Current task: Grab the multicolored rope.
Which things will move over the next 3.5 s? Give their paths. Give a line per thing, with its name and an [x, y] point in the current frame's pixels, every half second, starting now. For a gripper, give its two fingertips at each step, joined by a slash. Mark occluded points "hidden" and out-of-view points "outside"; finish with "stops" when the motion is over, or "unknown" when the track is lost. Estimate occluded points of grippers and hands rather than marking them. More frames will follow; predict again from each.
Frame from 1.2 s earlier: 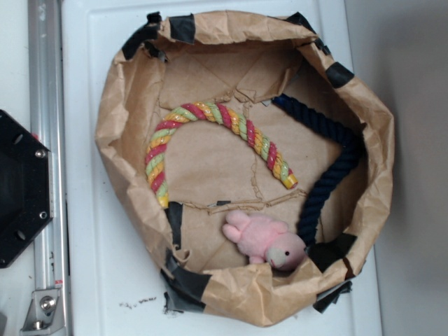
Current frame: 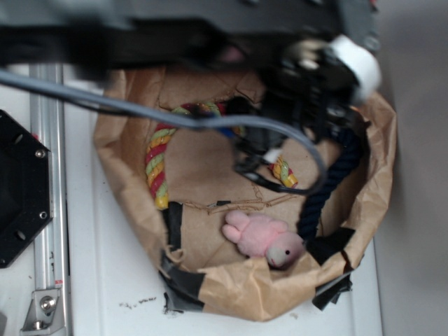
multicolored rope: [212, 144] [212, 144] [212, 144] [212, 144] [212, 144] [212, 144] [205, 146] [196, 149]
robot's right gripper: [305, 68]/[265, 139] [288, 142]/[251, 194] [256, 146]/[217, 201] [264, 138]/[227, 191] [292, 124]/[259, 175] [297, 138]/[273, 180] [290, 145]/[276, 169] [266, 140]/[256, 167]

